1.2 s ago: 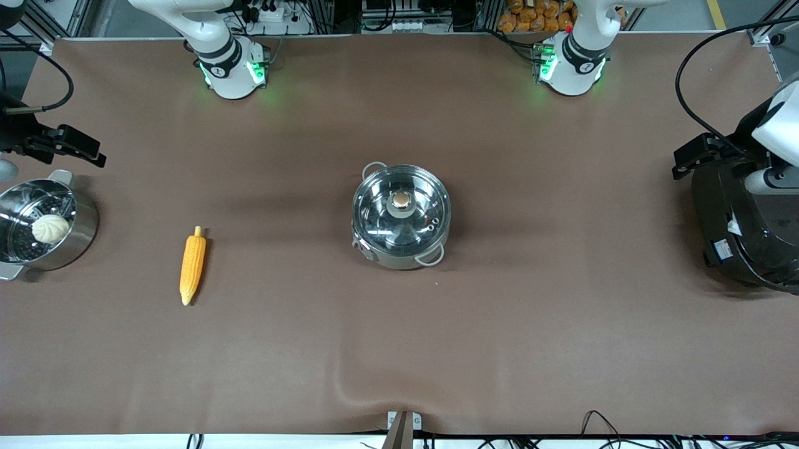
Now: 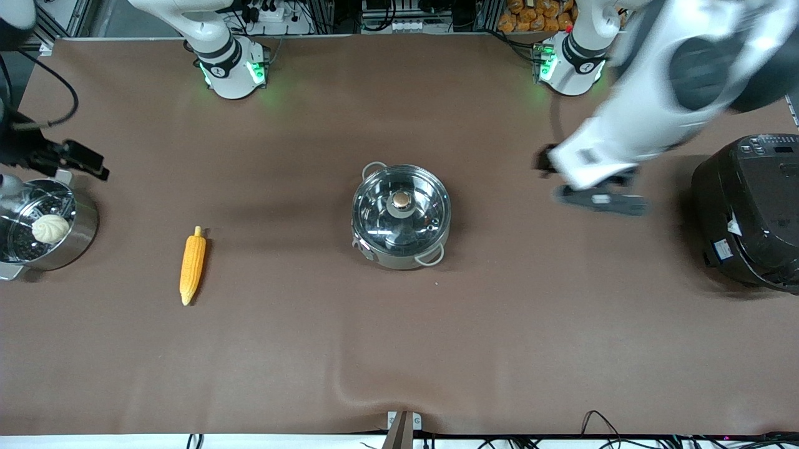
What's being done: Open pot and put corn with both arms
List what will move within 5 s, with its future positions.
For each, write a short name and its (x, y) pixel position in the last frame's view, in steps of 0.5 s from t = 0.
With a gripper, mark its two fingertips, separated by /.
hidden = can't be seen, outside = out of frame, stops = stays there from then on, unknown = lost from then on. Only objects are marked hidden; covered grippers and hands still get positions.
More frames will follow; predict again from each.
yellow corn cob: (192, 266) (192, 266) (192, 266) (192, 266) (192, 266) (194, 266) (197, 268) (224, 257) (267, 235) (310, 228) (352, 226)
glass pot lid with knob: (401, 208) (401, 208) (401, 208) (401, 208) (401, 208) (401, 208) (401, 208) (410, 212) (426, 218) (462, 236) (504, 257)
robot's left gripper: (548, 174)/(595, 183) (438, 167)/(480, 172) (380, 157)/(417, 161) (378, 173)/(415, 178) (383, 190)/(419, 194) (381, 197)/(418, 200) (390, 201)/(409, 201) (387, 200)/(407, 200) (398, 199)/(419, 196) (471, 244)/(492, 235) (514, 266)/(532, 254)
robot's right gripper: (58, 173)/(105, 176) (126, 241)/(164, 244) (161, 250)/(194, 253) (170, 257)/(202, 258) (176, 260)/(207, 259) (192, 256)/(207, 255) (185, 264)/(200, 263) (225, 243)/(240, 244) (268, 223)/(284, 226) (297, 213)/(313, 216) (379, 210)/(393, 212)

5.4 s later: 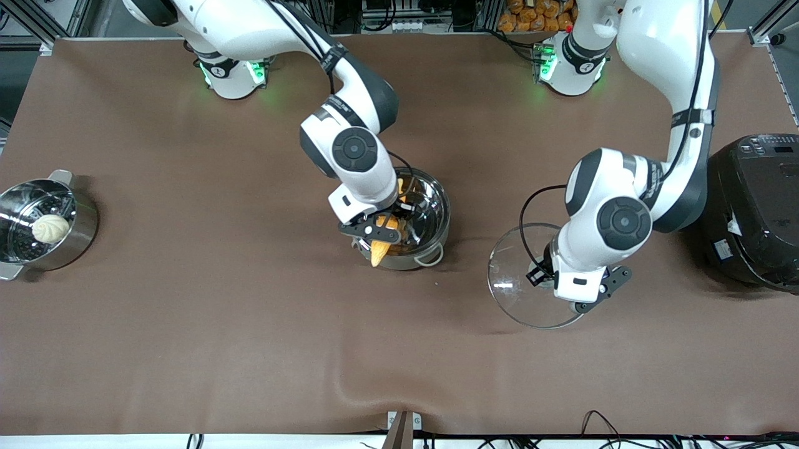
glass pot lid with knob: (541, 276) (535, 268) (532, 262) stops
robot's left gripper: (534, 275)/(550, 263) (531, 271)/(545, 258) (528, 262)/(541, 250) (526, 257)/(539, 245) (521, 262)/(545, 240) (531, 260)/(559, 240) (555, 237)/(592, 223) (609, 194)/(652, 187) (656, 156)/(707, 155) (682, 144)/(736, 145) (688, 144)/(741, 144)
robot's right gripper: (384, 215)/(398, 218) (393, 210)/(407, 212) (381, 210)/(415, 216) (363, 219)/(400, 226) (261, 201)/(305, 210) (144, 193)/(191, 199) (31, 171)/(81, 174) (37, 157)/(86, 161) (47, 143)/(95, 148) stops

